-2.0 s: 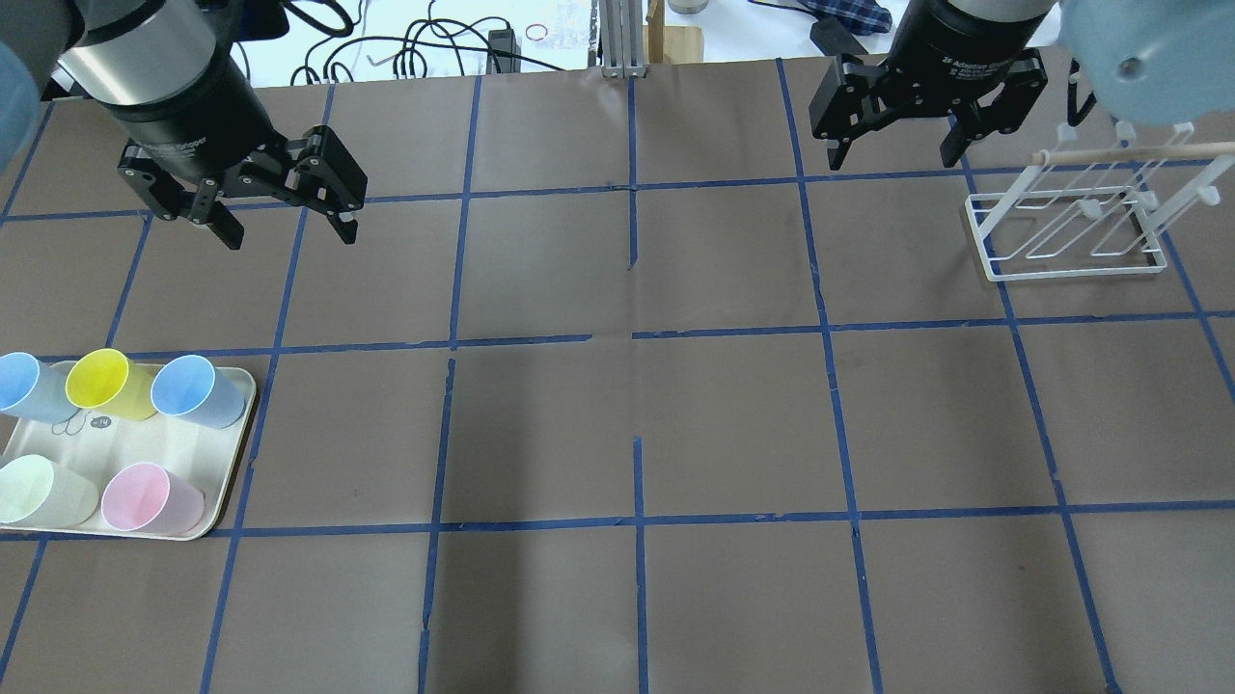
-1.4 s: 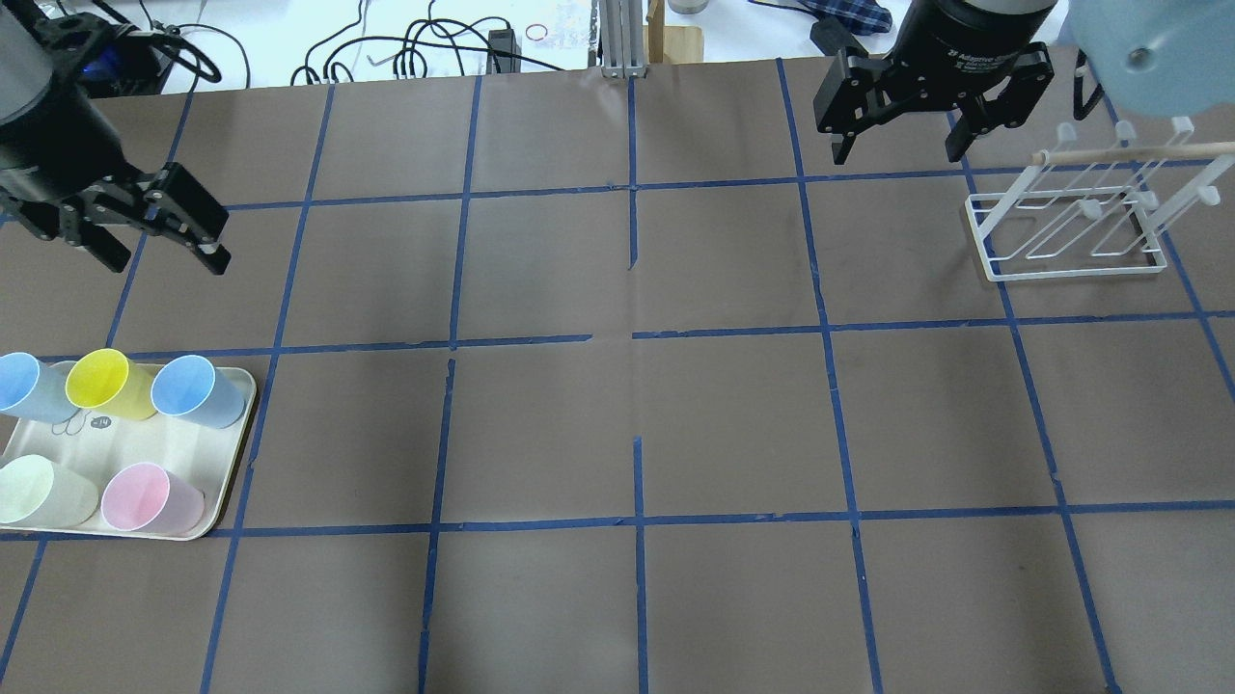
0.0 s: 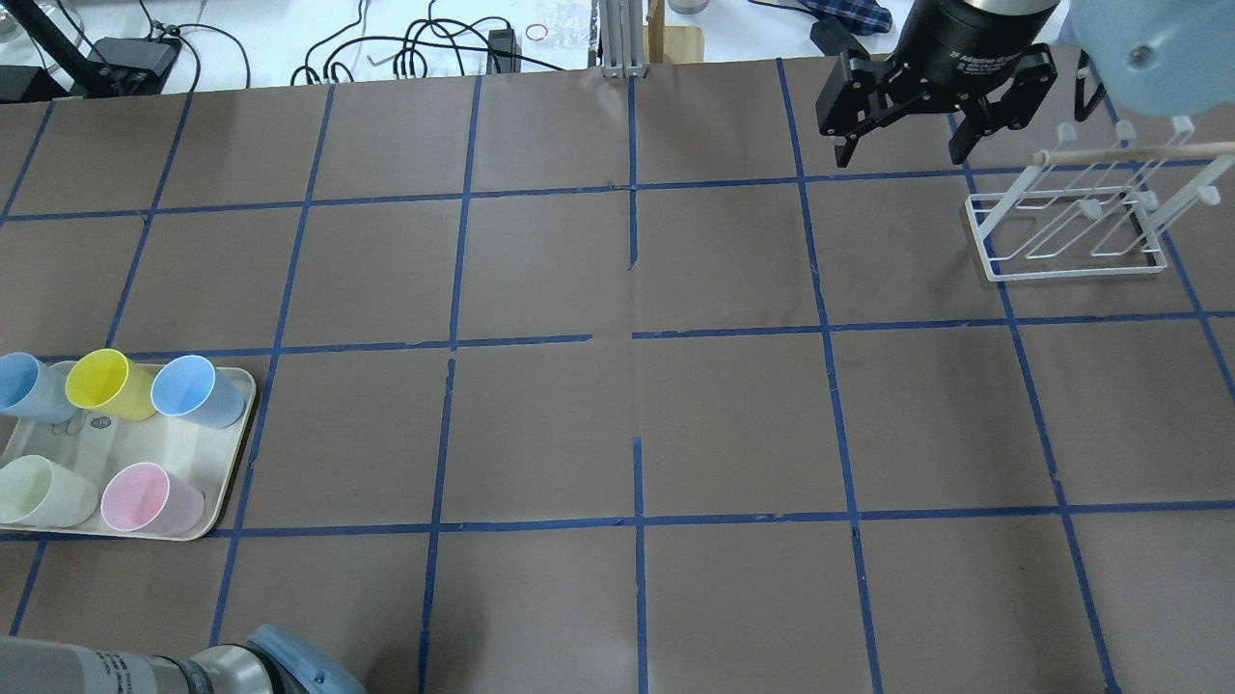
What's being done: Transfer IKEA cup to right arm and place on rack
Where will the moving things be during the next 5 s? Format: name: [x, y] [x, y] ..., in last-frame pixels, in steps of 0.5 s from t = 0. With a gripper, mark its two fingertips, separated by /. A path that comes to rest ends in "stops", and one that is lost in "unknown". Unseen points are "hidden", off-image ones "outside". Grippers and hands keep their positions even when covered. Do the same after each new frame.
white plastic cup: hidden hidden hidden hidden hidden hidden hidden hidden [255, 223] [443, 194] [603, 159]
robot's left gripper: outside outside outside outside outside outside outside outside [260, 225]/[261, 225] [480, 180]/[481, 178] [648, 138]/[648, 136]
robot's right gripper: [843, 158]/[948, 157] [842, 159]/[948, 158] [842, 160]/[947, 158] [842, 160]/[948, 158] [842, 160]/[947, 158] [842, 159]/[948, 158] [844, 156]/[950, 155] [876, 132]/[981, 136] [912, 101]/[1004, 136] [956, 51]/[1009, 129] [936, 18]/[960, 127]

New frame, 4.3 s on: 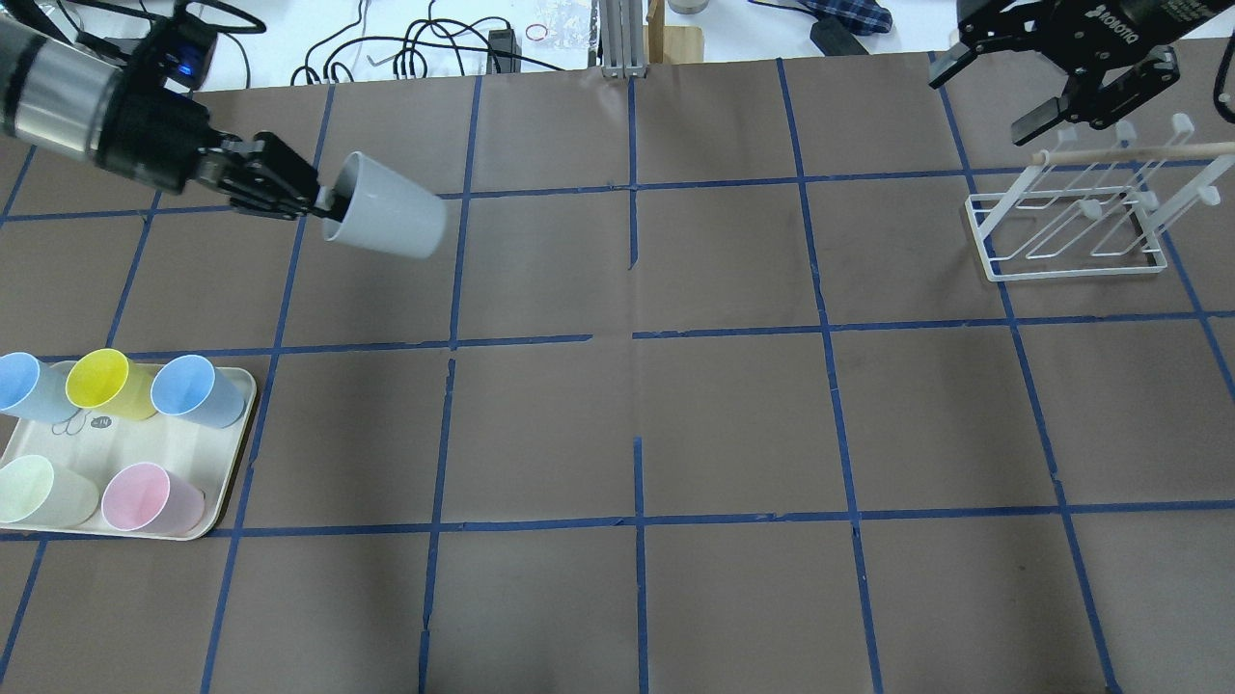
white plastic cup: [386, 206] [545, 172] [704, 137] [800, 122] [828, 128] [834, 133] [834, 138] [838, 135] stops
robot's left gripper: [413, 204]/[413, 202] [592, 144]/[591, 142] [729, 150]/[728, 148] [800, 164]/[799, 162] [814, 171]/[814, 168] [820, 175]/[820, 173] [820, 179]/[820, 177] [823, 177]/[822, 174] stops
robot's right gripper: [944, 69]/[1011, 132] [943, 31]/[977, 129] outside/[942, 112] outside/[933, 116] [890, 15]/[906, 145] [850, 44]/[878, 177] [847, 53]/[876, 184] [840, 69]/[869, 195] [838, 73]/[865, 195] [838, 68]/[861, 184] [836, 78]/[855, 171]

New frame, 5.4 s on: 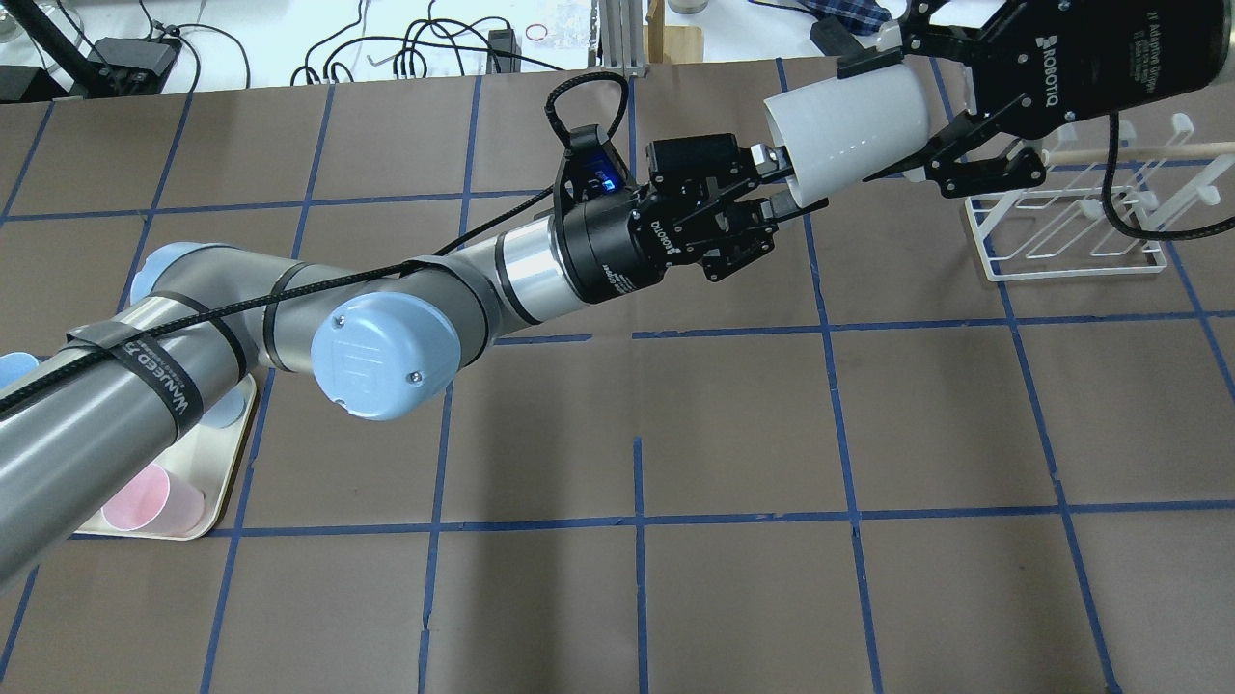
white plastic cup: [847, 131] [856, 121] [913, 159] [1016, 191] [1091, 191] [1113, 191] [1102, 196] [1085, 209] [1072, 226] stops
robot's left gripper: [829, 180]/[823, 158] [731, 185]/[703, 97] [606, 231]/[599, 157] [514, 291]/[533, 236] [385, 297]/[441, 271] [257, 246]/[349, 250] [250, 239]/[356, 236] [241, 230]/[342, 218] [267, 237]/[365, 232] stops
robot's right gripper: [838, 74]/[857, 167] [845, 64]/[865, 154] [889, 120]/[923, 182] [983, 162]/[1033, 195] [1078, 168]/[1142, 179] [1092, 171]/[1156, 178] [1075, 177]/[1137, 184] [1048, 173]/[1130, 184] [1040, 141]/[1130, 152] [903, 127]/[998, 132] [777, 159]/[877, 156]

